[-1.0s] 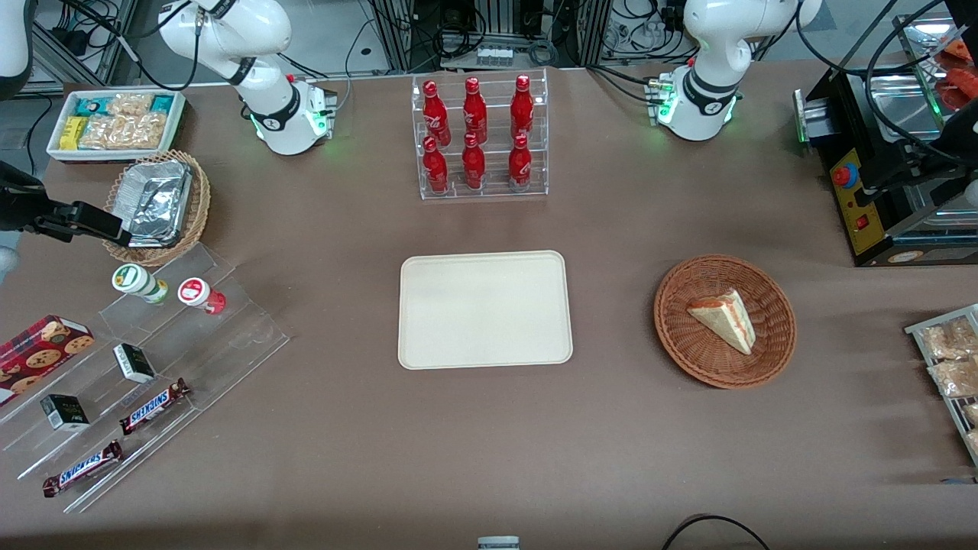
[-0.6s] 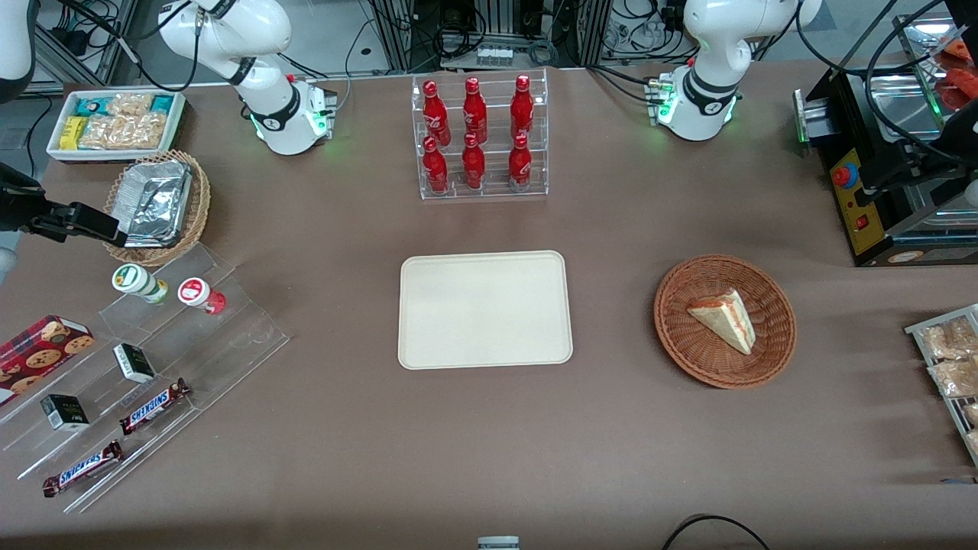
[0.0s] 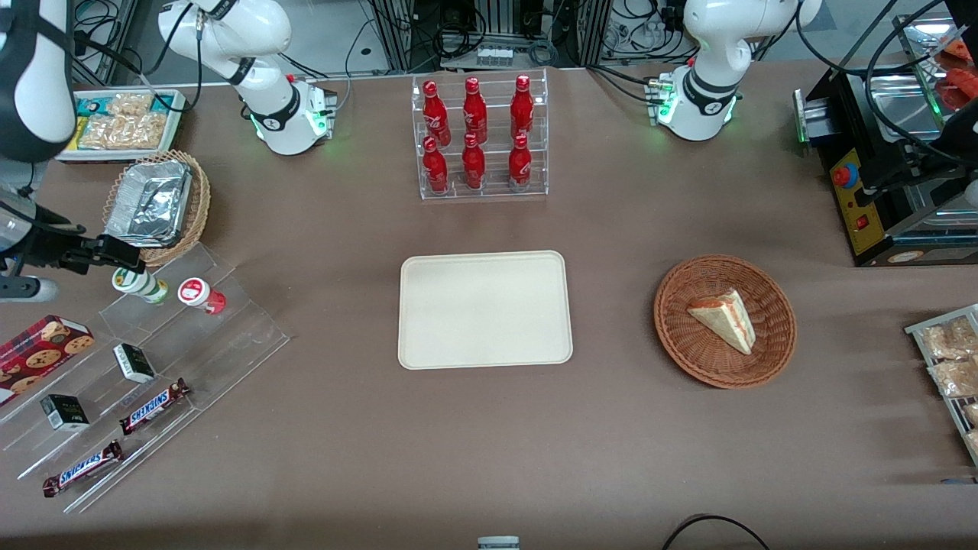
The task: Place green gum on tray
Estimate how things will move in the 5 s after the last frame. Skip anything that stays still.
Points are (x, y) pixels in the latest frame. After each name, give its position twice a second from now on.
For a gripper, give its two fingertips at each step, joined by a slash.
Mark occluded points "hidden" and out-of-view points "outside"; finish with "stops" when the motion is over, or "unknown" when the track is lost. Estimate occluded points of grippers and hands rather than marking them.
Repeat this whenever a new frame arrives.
green and white gum bottle: (139, 283) (139, 283) (139, 283) (139, 283) (139, 283) (139, 283) (146, 281) (168, 276) (286, 271) (408, 281) hidden
gripper: (90, 270)/(142, 269) (84, 289)/(132, 268) (98, 283)/(144, 260) (106, 285)/(151, 262) (109, 288)/(153, 266) (122, 289)/(151, 274) (110, 286)/(138, 271) (131, 278)/(161, 262) (259, 269)/(289, 258) (395, 276)/(423, 272) (461, 288)/(486, 287)

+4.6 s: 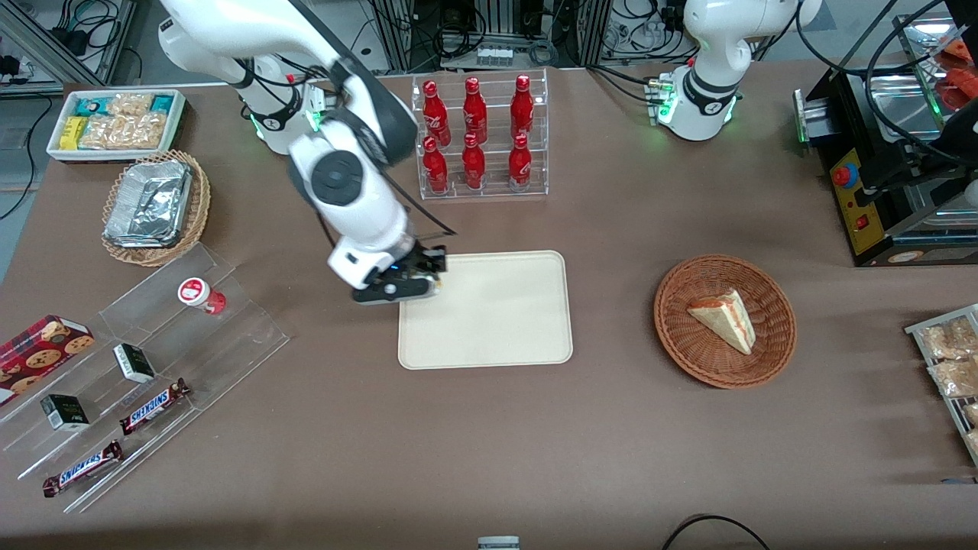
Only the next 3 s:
green and white gum bottle: (426, 283) hidden hidden hidden (480, 296) stops
gripper: (408, 279)/(436, 275) (467, 289)/(492, 289) (469, 296)/(493, 296) (464, 297)/(497, 297) (421, 300)/(465, 302) (265, 251)/(317, 254) (174, 248)/(225, 253)

